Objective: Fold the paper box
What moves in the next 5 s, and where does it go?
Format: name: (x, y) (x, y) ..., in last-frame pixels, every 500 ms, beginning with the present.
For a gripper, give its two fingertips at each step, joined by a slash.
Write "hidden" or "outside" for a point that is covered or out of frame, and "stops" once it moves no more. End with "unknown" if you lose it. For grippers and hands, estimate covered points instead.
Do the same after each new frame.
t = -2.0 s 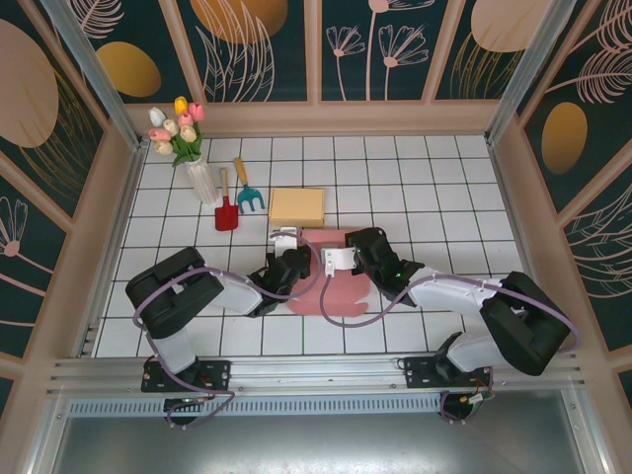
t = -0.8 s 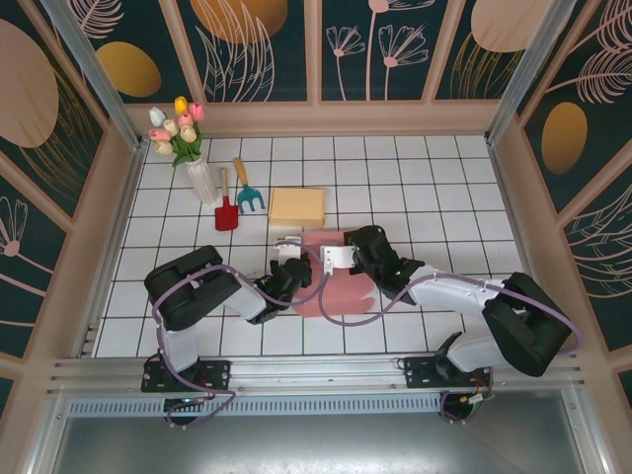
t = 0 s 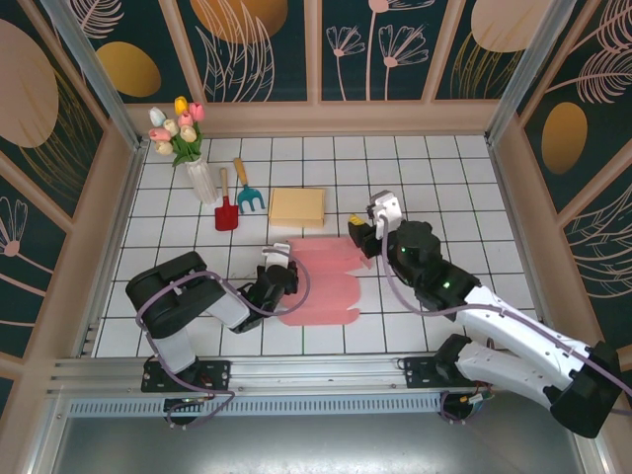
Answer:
robot's right gripper: (353, 217)/(368, 209) (344, 244)/(360, 244) (332, 240)/(347, 241) (331, 243)/(345, 244) (348, 256)/(364, 255) (354, 256)/(369, 256) (330, 259)/(345, 257) (329, 258)/(345, 254) (348, 246)/(366, 234) (395, 228)/(408, 209) (373, 258)/(379, 238)

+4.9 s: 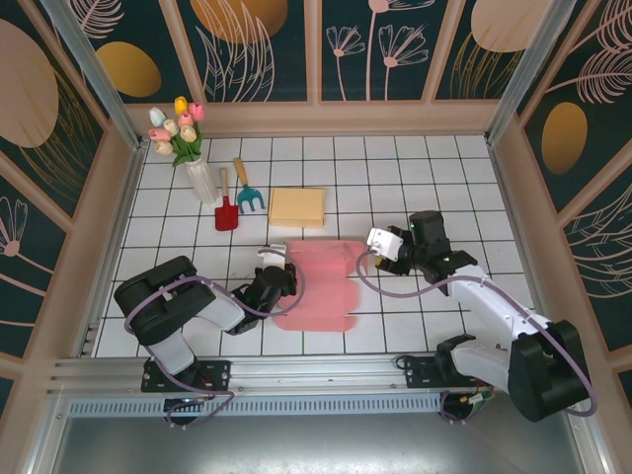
pink paper box: (319, 284) (317, 284) (314, 281) (312, 278) (311, 276) stops
robot's left gripper: (288, 260)/(291, 261) (289, 260)/(291, 261) (286, 260)/(289, 261) (279, 257)/(281, 257) (278, 258)/(280, 258) (273, 260)/(275, 260) (271, 261)/(273, 261) (272, 259)/(274, 259) stops
robot's right gripper: (378, 257)/(384, 237) (359, 265)/(363, 246) (344, 267)/(349, 252) (333, 245)/(341, 237) (339, 241)/(345, 239) (330, 239)/(341, 236) (328, 250)/(339, 246) (327, 242)/(331, 241) (330, 247)/(343, 243) (321, 233)/(335, 228) (330, 229)/(333, 228)

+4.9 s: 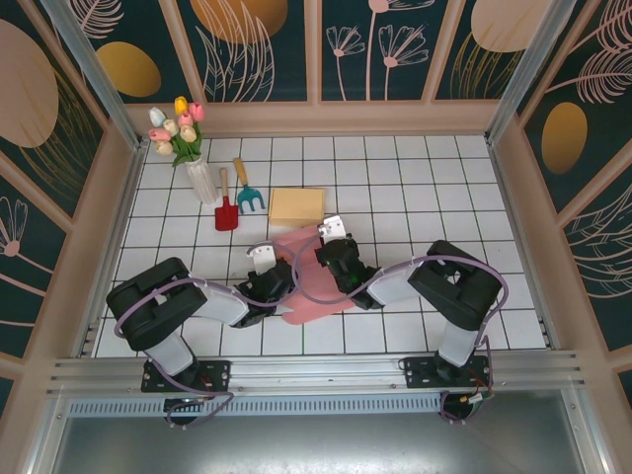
pink paper box: (309, 274) (313, 271) (322, 266) (309, 272) (304, 271) (306, 268) (308, 266) (309, 265) (309, 264) (316, 261) (315, 244)
robot's left gripper: (275, 259)/(277, 259) (276, 257)/(278, 257) (296, 233)/(298, 234) (313, 222)/(314, 224) (302, 249)/(302, 252) (307, 238)/(307, 251) (317, 217)/(322, 232) (261, 215)/(291, 226) (272, 242)/(292, 247) (297, 237)/(298, 238) (294, 235)/(295, 236)
robot's right gripper: (329, 229)/(332, 228) (332, 238)/(348, 233) (368, 226)/(388, 221) (404, 234)/(424, 231) (401, 237)/(421, 234) (400, 239)/(420, 236) (398, 239)/(419, 235) (394, 240)/(415, 237) (388, 243)/(409, 239) (380, 240)/(404, 233) (385, 203)/(410, 187)

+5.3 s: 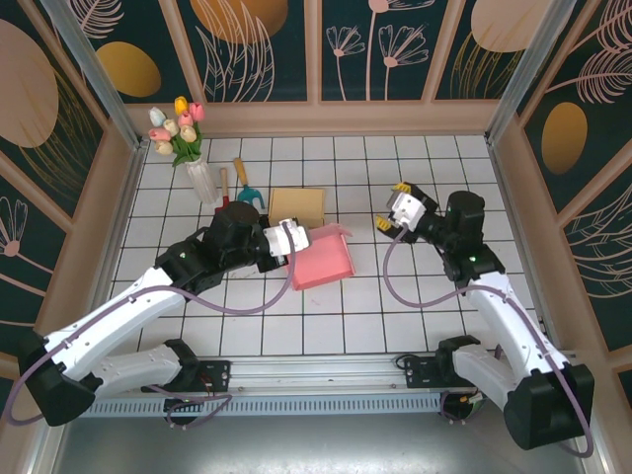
pink paper box: (319, 257) (317, 265) (320, 271) (319, 273) (327, 260) (332, 252) (332, 255) (331, 257) (331, 258) (332, 261) (333, 264)
robot's left gripper: (297, 235)/(297, 236) (300, 243)/(300, 245) (304, 251)/(304, 252) (307, 255)/(307, 256) (303, 226)/(310, 247) (238, 164)/(270, 164) (267, 208)/(295, 199) (285, 234)/(306, 221) (294, 242)/(314, 229) (305, 240)/(320, 230) (302, 259)/(314, 252)
robot's right gripper: (378, 215)/(393, 190) (358, 239)/(363, 218) (342, 253)/(343, 234) (340, 254)/(340, 252) (352, 243)/(352, 243) (360, 239)/(360, 238) (359, 241)/(359, 241) (357, 243)/(357, 243) (358, 245)/(358, 245) (357, 253)/(357, 253) (356, 259)/(356, 258)

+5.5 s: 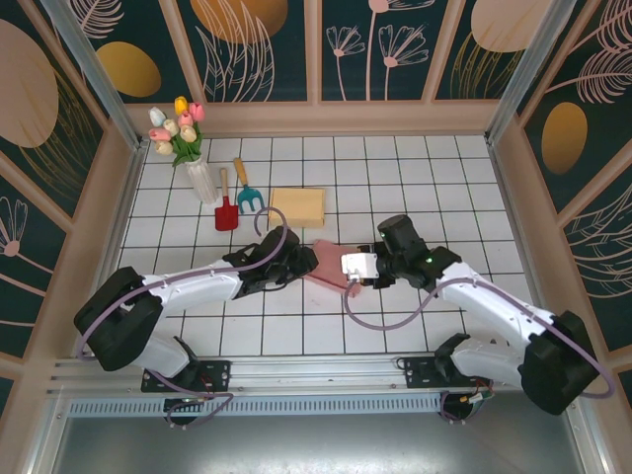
pink paper box: (335, 268) (334, 270) (332, 271) (329, 270) (326, 268) (321, 265) (320, 260) (319, 264) stops
robot's left gripper: (302, 266)/(313, 260) (299, 268)/(311, 262) (296, 267)/(308, 261) (294, 269)/(306, 263) (279, 267)/(297, 259) (268, 258)/(291, 254) (277, 251)/(302, 250) (274, 247)/(301, 246) (276, 260)/(303, 252) (280, 261)/(312, 250) (284, 268)/(314, 259)
robot's right gripper: (359, 273)/(358, 257) (359, 243)/(370, 225) (357, 262)/(374, 262) (351, 271)/(370, 273) (348, 267)/(369, 269) (337, 266)/(358, 261) (338, 263)/(357, 258) (342, 260)/(361, 255) stops

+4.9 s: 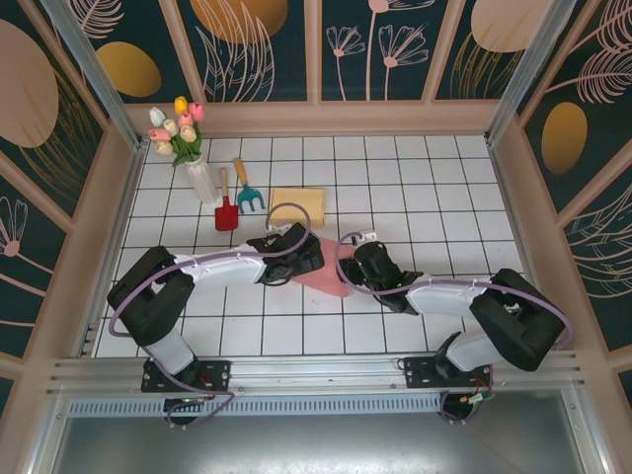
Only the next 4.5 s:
robot's right gripper: (343, 261)/(362, 257) (342, 261)/(362, 257) (343, 260)/(362, 256) (342, 267)/(360, 265) (338, 290)/(354, 287) (331, 291)/(346, 288) (331, 292)/(344, 289) (334, 290)/(346, 288) (336, 289)/(347, 286) (339, 286)/(350, 284)

